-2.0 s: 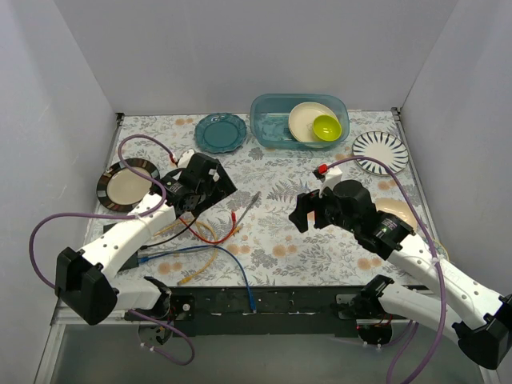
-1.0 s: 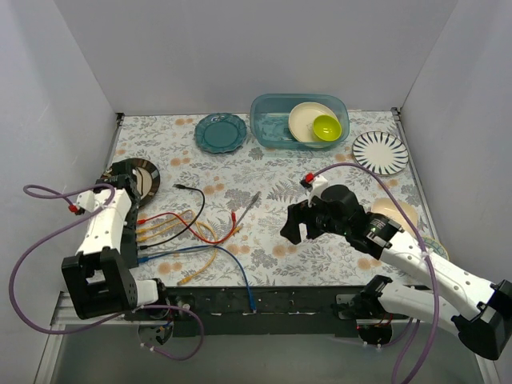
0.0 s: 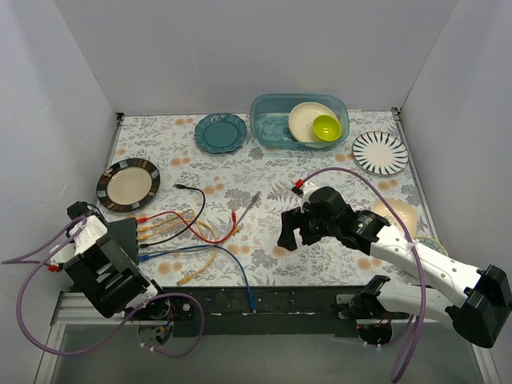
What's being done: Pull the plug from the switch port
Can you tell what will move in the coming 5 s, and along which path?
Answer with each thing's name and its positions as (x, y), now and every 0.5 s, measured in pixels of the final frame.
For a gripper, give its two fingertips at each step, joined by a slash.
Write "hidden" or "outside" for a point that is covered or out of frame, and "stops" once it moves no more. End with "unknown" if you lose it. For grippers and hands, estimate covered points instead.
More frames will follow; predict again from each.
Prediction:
black network switch: (121, 244) (125, 242) (162, 222) (202, 216) (211, 214) (211, 214) (214, 216) (238, 194) (255, 183) stops
red network cable: (194, 226) (198, 224) (232, 214) (271, 208) (279, 207) (279, 207) (282, 221) (276, 248) (264, 249) stops
black network cable: (182, 218) (185, 217) (221, 206) (261, 202) (270, 201) (270, 201) (273, 210) (281, 229) (286, 231) stops
blue network cable: (210, 263) (213, 261) (236, 256) (269, 259) (279, 261) (279, 261) (281, 263) (254, 282) (228, 267) stops
gray network cable: (210, 235) (213, 233) (243, 225) (280, 222) (289, 222) (289, 222) (289, 228) (283, 259) (266, 265) stops
yellow network cable: (190, 246) (193, 243) (221, 236) (258, 233) (266, 232) (266, 232) (269, 236) (255, 257) (249, 243) stops
yellow network cable: (191, 227) (195, 225) (231, 215) (272, 209) (281, 208) (281, 208) (285, 219) (274, 248) (265, 245) stops
robot's left gripper: (111, 272)/(101, 248) (115, 271)/(108, 249) (144, 246)/(144, 224) (179, 238)/(187, 217) (175, 203)/(182, 182) (207, 243)/(208, 241) (214, 249)/(215, 249) (224, 226)/(226, 225) (221, 191)/(223, 189) (210, 215)/(212, 214) (213, 225)/(215, 223)
robot's right gripper: (278, 243)/(298, 234) (277, 243)/(297, 234) (273, 239)/(294, 230) (273, 227)/(295, 219) (261, 174)/(268, 173) (258, 187)/(261, 186) (270, 210)/(274, 210) (273, 234)/(276, 232) (283, 215)/(295, 213) (266, 167)/(274, 167) (257, 166)/(264, 165)

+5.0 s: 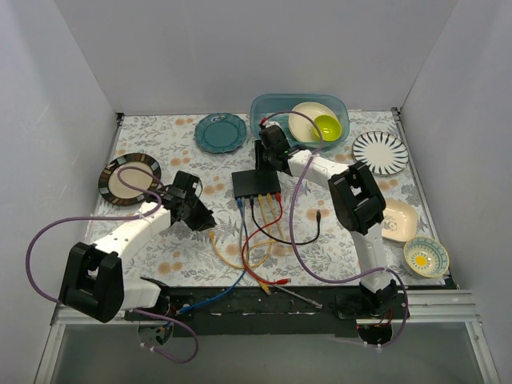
black network switch: (256, 182) (258, 192) (263, 204) stops
red network cable: (263, 249) (263, 258) (269, 271) stops
black network cable: (286, 231) (285, 241) (292, 257) (292, 257) (292, 257) (292, 257) (292, 257) (292, 257) (292, 257) (291, 258) (288, 260)
blue network cable: (226, 266) (226, 278) (231, 289) stops
gray network cable: (265, 265) (266, 272) (273, 285) stops
yellow network cable: (249, 242) (249, 251) (254, 266) stops
yellow network cable: (265, 245) (265, 255) (271, 269) stops
robot's left gripper: (213, 225)/(215, 223) (216, 230)/(218, 228) (220, 194)/(224, 190) (257, 197)/(261, 194) (265, 194)/(268, 191) (264, 200)/(267, 197) (264, 201)/(267, 199) (264, 202)/(267, 200) stops
robot's right gripper: (257, 166)/(264, 165) (257, 179)/(266, 178) (270, 162)/(286, 162) (293, 232)/(308, 233) (287, 224)/(299, 229) (284, 220)/(291, 226) (284, 214)/(288, 219) (284, 216)/(287, 219) (284, 217)/(285, 217) (284, 219)/(284, 219) (283, 225)/(283, 225)

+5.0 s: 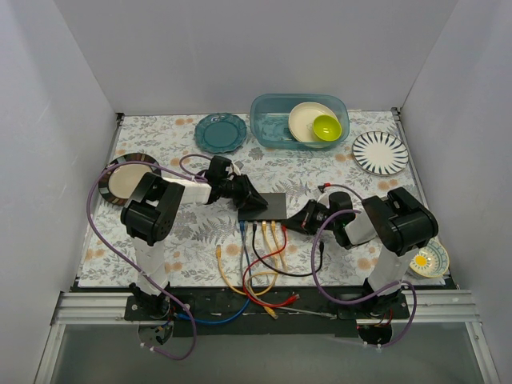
robot's left gripper: (265, 206)/(267, 203) (261, 204)/(263, 201) (248, 198)/(249, 196) (248, 199)/(250, 197) (248, 202)/(249, 199) (247, 203)/(249, 201) (247, 203)/(249, 201) (247, 203)/(249, 201) (269, 205)/(271, 203) (269, 208)/(271, 206) (256, 198)/(258, 195)
robot's right gripper: (283, 224)/(283, 224) (285, 235)/(285, 235) (299, 213)/(313, 219) (273, 226)/(279, 228) (268, 222)/(272, 226) (269, 220)/(272, 224) (270, 217)/(272, 222) (270, 218)/(270, 220) (268, 219)/(269, 221) (271, 229)/(272, 230) (295, 211)/(301, 214)

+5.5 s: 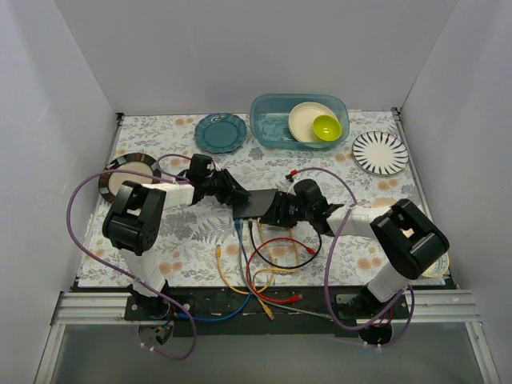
yellow network cable: (250, 266) (250, 266) (250, 266) (248, 266) (247, 266) (248, 266) (256, 270) (264, 268) (265, 263) stops
robot's left gripper: (248, 198)/(250, 194) (241, 200)/(244, 197) (241, 200)/(243, 197) (241, 200)/(243, 197) (241, 201)/(243, 198) (254, 211)/(256, 208) (254, 211)/(256, 208) (245, 204)/(247, 201) (241, 199)/(243, 196) stops
robot's right gripper: (260, 220)/(268, 222) (255, 222)/(260, 226) (258, 218)/(261, 221) (258, 215)/(260, 219) (258, 216)/(259, 218) (258, 219)/(258, 220) (260, 232)/(260, 233) (289, 224)/(290, 225) (261, 202)/(268, 203) (245, 228)/(250, 230) (247, 221)/(251, 225)

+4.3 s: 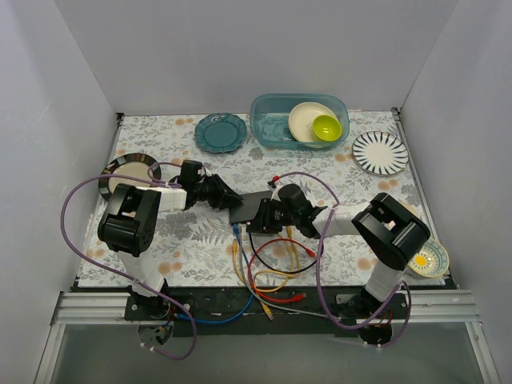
black network cable: (286, 254) (286, 254) (286, 253) (284, 252) (284, 251) (284, 251) (284, 250) (284, 251) (292, 257) (310, 260) (325, 261)
robot's left gripper: (241, 202)/(243, 198) (240, 203)/(242, 199) (240, 204)/(242, 201) (240, 205)/(242, 201) (233, 194)/(236, 191) (234, 200)/(236, 196) (236, 205)/(238, 201) (242, 216)/(244, 213) (246, 212)/(248, 209) (241, 205)/(243, 202) (231, 189)/(234, 186)
robot's right gripper: (247, 228)/(251, 229) (247, 225)/(252, 228) (246, 219)/(250, 222) (245, 215)/(249, 219) (246, 216)/(250, 221) (244, 215)/(246, 218) (245, 216)/(246, 217) (245, 217)/(246, 219) (250, 227)/(251, 228) (285, 227)/(286, 227) (273, 173)/(283, 174)

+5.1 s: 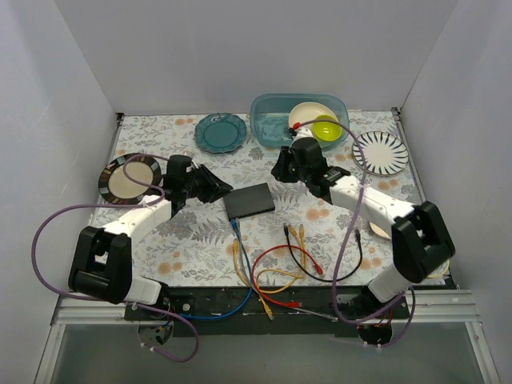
black network switch: (249, 201) (249, 201) (253, 202) (266, 212) stops
robot's left gripper: (229, 191)/(232, 187) (217, 230)/(219, 228) (231, 224)/(233, 222) (236, 208)/(237, 206) (231, 208)/(233, 205) (229, 221)/(239, 205) (232, 227)/(241, 215) (236, 226)/(241, 219) (242, 223)/(244, 219) stops
robot's right gripper: (272, 171)/(276, 171) (260, 164)/(260, 164) (263, 182)/(263, 182) (276, 195)/(276, 195) (259, 195)/(259, 195) (252, 213)/(252, 213) (253, 217)/(253, 217) (253, 214)/(253, 214) stops

